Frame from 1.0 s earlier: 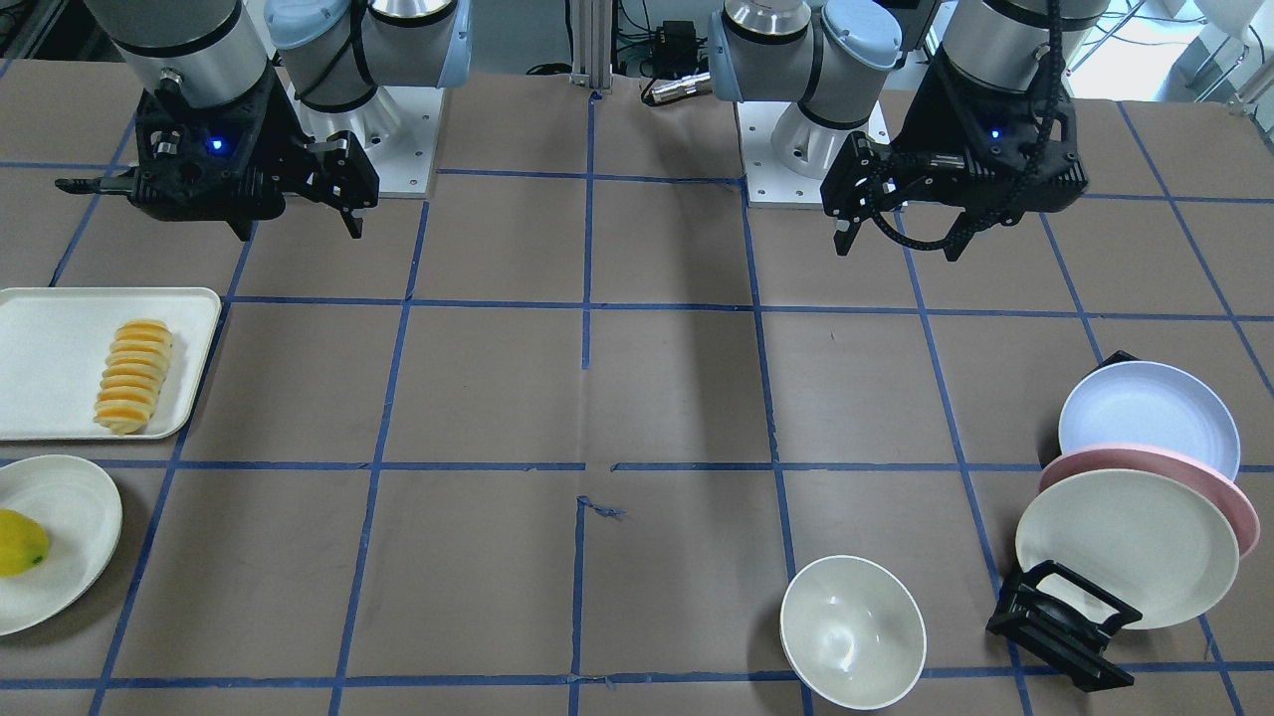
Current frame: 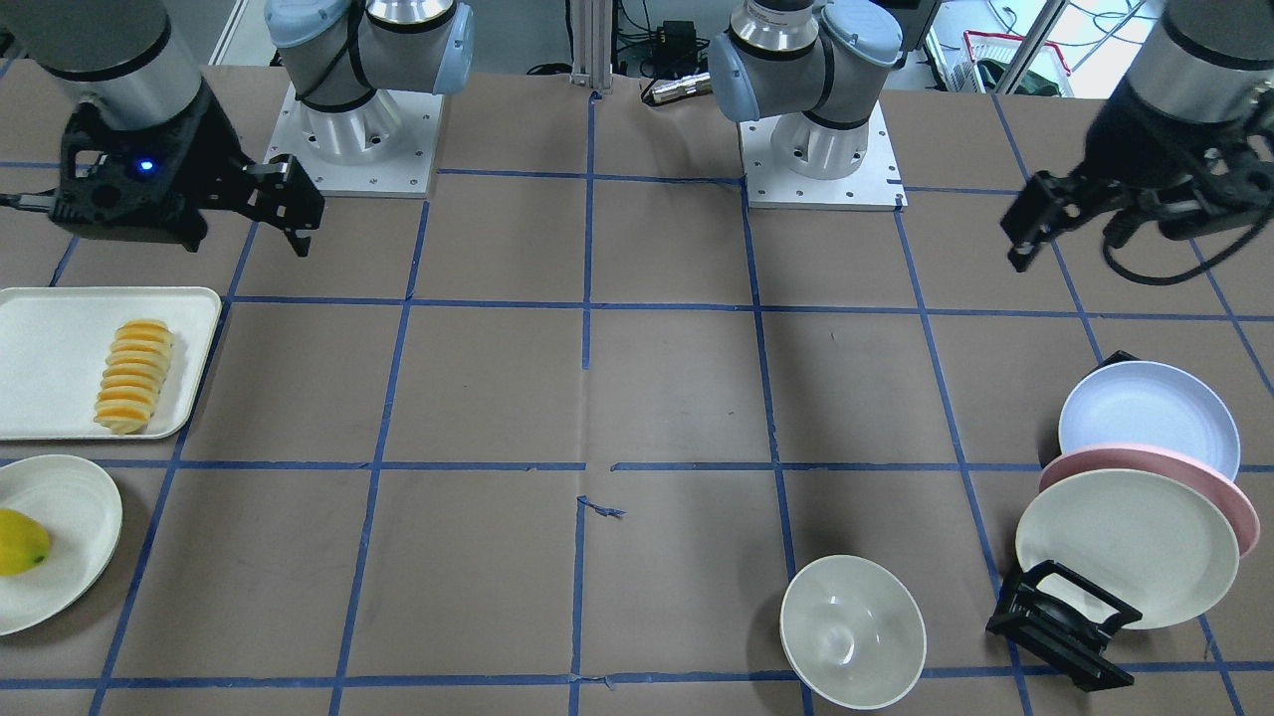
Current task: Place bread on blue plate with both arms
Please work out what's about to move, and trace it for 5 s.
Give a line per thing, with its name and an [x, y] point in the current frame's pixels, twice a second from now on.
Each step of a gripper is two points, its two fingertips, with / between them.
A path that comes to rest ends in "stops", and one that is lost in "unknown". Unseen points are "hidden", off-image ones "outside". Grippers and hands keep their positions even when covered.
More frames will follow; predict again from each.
sliced bread loaf: [133, 376] [133, 376] [133, 376] [133, 376] [133, 376] [136, 375] [122, 371] [91, 364] [64, 360] [151, 360] [246, 359]
blue plate: [1149, 422] [1149, 422] [1149, 422] [1149, 422] [1149, 422] [1149, 422] [1150, 394] [1151, 337] [1128, 268] [946, 315] [772, 369]
robot's left gripper: [1101, 244]/[1012, 264] [1209, 277]/[1161, 319] [1230, 326]/[1191, 371] [1214, 358]/[1177, 400] [1201, 372]/[1171, 403] [1200, 392]/[1195, 396] [1203, 398]/[1203, 398] [1231, 355]/[1231, 355] [1202, 230]/[1202, 230] [1026, 269]/[1026, 269] [836, 363]/[836, 363]
robot's right gripper: [306, 248]/[206, 244] [175, 281]/[86, 267] [158, 320]/[73, 323] [146, 350]/[69, 355] [161, 364]/[89, 367] [163, 378]/[99, 378] [150, 379]/[127, 378] [116, 369]/[104, 369] [65, 365]/[54, 364] [101, 363]/[92, 362] [273, 362]/[263, 360]

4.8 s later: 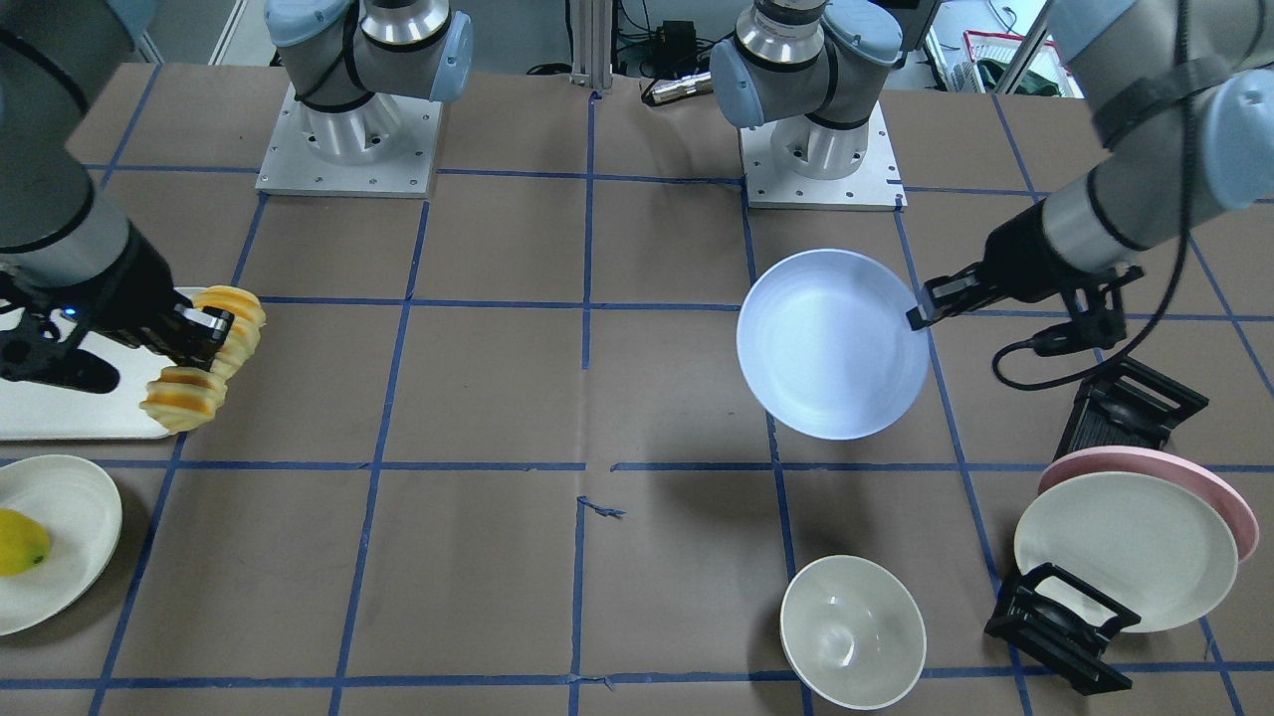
sliced bread loaf: [205, 360] [315, 356] [391, 371] [462, 387] [515, 396] [560, 401] [596, 407] stops
blue plate: [832, 344] [671, 409] [627, 412] [596, 409] stops
robot's left gripper: [908, 325]/[908, 325] [742, 396]/[742, 396] [664, 386]/[664, 386] [686, 408]/[665, 411] [830, 386]/[755, 388] [907, 271]/[813, 263] [911, 261]/[815, 249] [916, 264]/[820, 254] [928, 261]/[831, 253] stops
robot's right gripper: [209, 364]/[199, 363] [327, 359]/[317, 357] [388, 365]/[379, 363] [470, 388]/[461, 386] [539, 408]/[531, 406] [590, 404]/[583, 403] [605, 404]/[588, 401] [626, 401]/[563, 390] [522, 365]/[439, 349] [335, 301]/[240, 282] [304, 247]/[208, 226]

